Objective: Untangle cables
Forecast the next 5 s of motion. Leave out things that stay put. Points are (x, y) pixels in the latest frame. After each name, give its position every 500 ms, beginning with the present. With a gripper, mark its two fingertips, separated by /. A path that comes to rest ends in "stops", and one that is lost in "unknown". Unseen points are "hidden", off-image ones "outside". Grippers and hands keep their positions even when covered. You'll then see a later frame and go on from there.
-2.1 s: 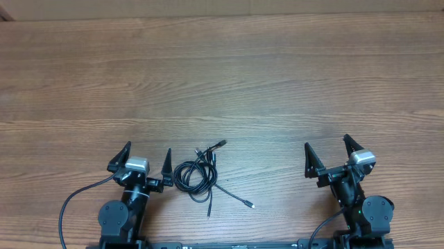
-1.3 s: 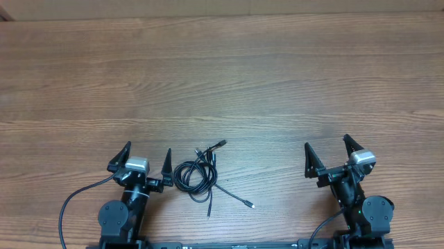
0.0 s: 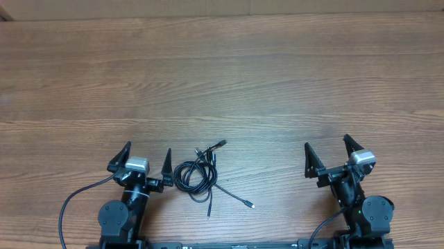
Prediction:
robot's left gripper: (132, 144)/(169, 150) (132, 144)/(169, 150) (132, 144)/(169, 150) (132, 144)/(169, 150) (132, 144)/(169, 150) (132, 149)/(168, 154) (136, 149)/(172, 156) (147, 161)/(181, 164) (159, 159)/(190, 161) (161, 163)/(192, 165) (166, 169)/(188, 171)

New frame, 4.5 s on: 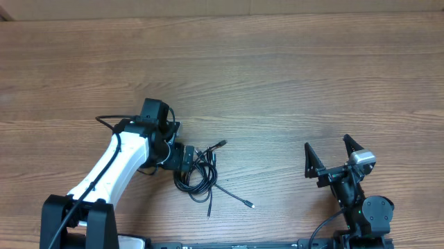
tangled black cable bundle: (200, 176) (199, 172) (197, 168) (197, 164) (197, 164) (197, 164) (198, 164) (200, 165) (202, 166) (203, 168) (205, 163)
robot's left gripper: (161, 163)/(192, 165) (166, 169)/(188, 171) (174, 159)/(186, 163) (186, 128)/(196, 132) (182, 123)/(209, 134) (178, 147)/(202, 163) (175, 157)/(192, 169) (180, 153)/(190, 159) (179, 158)/(192, 166) (180, 158)/(194, 167) (187, 163)/(188, 163)

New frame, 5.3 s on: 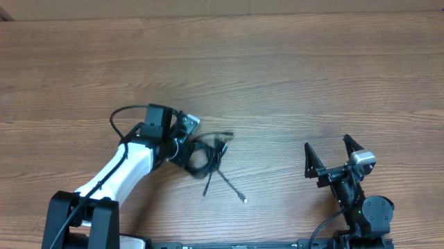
tangled black cable bundle: (207, 156) (206, 142) (205, 142) (205, 142) (215, 144) (225, 145) (232, 138) (234, 141) (239, 123) (243, 106) (257, 112)
robot's left gripper: (190, 146)/(190, 147) (188, 133)/(188, 133) (187, 133)/(187, 133) (187, 133)/(187, 133) (187, 133)/(187, 134) (211, 133)/(211, 133) (220, 124)/(220, 124) (222, 126)/(222, 126) (223, 126)/(223, 126) (230, 87)/(230, 88) (245, 95)/(245, 95)
robot's right gripper: (309, 144)/(344, 136) (309, 144)/(344, 136) (309, 144)/(344, 136) (309, 144)/(344, 136) (309, 144)/(344, 136) (309, 144)/(344, 136) (309, 144)/(344, 136) (301, 154)/(325, 148) (281, 119)/(294, 123) (280, 114)/(285, 128) (273, 116)/(275, 120)

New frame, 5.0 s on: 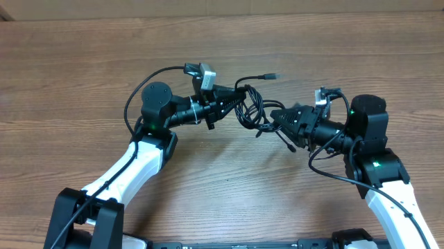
tangled black cable bundle: (257, 112) (266, 125) (263, 134) (259, 138) (256, 138) (255, 137) (254, 136) (255, 136) (257, 137) (257, 138) (253, 140)
robot's left gripper: (245, 95)/(245, 95) (240, 98)/(251, 116) (255, 127)/(246, 158) (269, 132)/(267, 163) (274, 137)/(275, 155) (272, 146)/(272, 146) (262, 134)/(262, 134) (266, 134)/(266, 134) (271, 138)/(271, 138) (269, 133)/(269, 134) (263, 112)/(263, 112)
robot's right gripper: (273, 116)/(275, 120) (276, 118)/(277, 119) (277, 117)/(278, 118) (273, 118)/(273, 120) (272, 118)/(274, 120) (272, 118)/(274, 121) (270, 117)/(275, 123) (273, 119)/(277, 121) (275, 125)/(281, 126) (287, 123)/(293, 127) (288, 123)/(295, 127)

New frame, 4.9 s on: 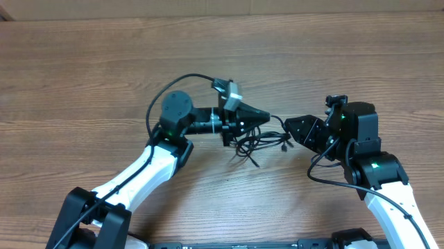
tangled black cable bundle: (255, 140) (241, 139) (239, 146) (238, 142) (238, 137) (245, 134) (251, 130) (252, 126) (248, 122) (239, 120) (248, 128)
robot's left gripper: (269, 119)/(269, 119) (253, 111)/(253, 111) (257, 148)/(259, 150) (244, 155)/(255, 165) (253, 153)/(253, 154) (273, 130)/(273, 130) (278, 130)/(278, 130) (283, 119)/(283, 119) (281, 105)/(281, 105) (260, 85)/(261, 85) (281, 109)/(281, 109)
robot's right gripper: (288, 123)/(295, 127) (288, 123)/(296, 128) (288, 122)/(296, 128) (288, 122)/(296, 128) (288, 122)/(296, 128) (286, 120)/(294, 126) (283, 117)/(290, 122) (284, 115)/(292, 119) (285, 115)/(292, 120) (286, 116)/(293, 121) (274, 118)/(285, 120)

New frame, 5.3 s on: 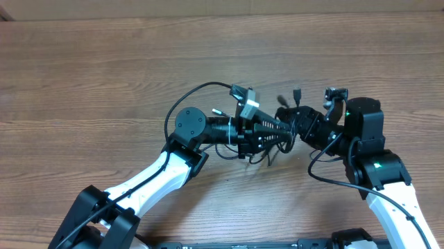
tangled black cable bundle: (261, 138) (248, 145) (248, 145) (248, 145) (247, 145) (247, 145) (249, 146) (251, 145) (248, 140) (245, 129) (241, 130)
robot's left gripper: (290, 131)/(291, 137) (279, 128)/(280, 131) (218, 119)/(243, 123) (203, 116)/(227, 132) (215, 122)/(236, 138) (197, 100)/(224, 113) (202, 117)/(225, 133) (213, 119)/(229, 134) (224, 109)/(225, 109) (222, 89)/(224, 91) (155, 113)/(188, 116)
robot's right gripper: (280, 114)/(293, 122) (283, 113)/(297, 125) (290, 114)/(307, 131) (289, 112)/(307, 131) (290, 111)/(308, 130) (290, 111)/(308, 130) (290, 111)/(308, 130) (290, 111)/(308, 130) (288, 111)/(307, 129) (275, 114)/(294, 122) (274, 116)/(294, 124)

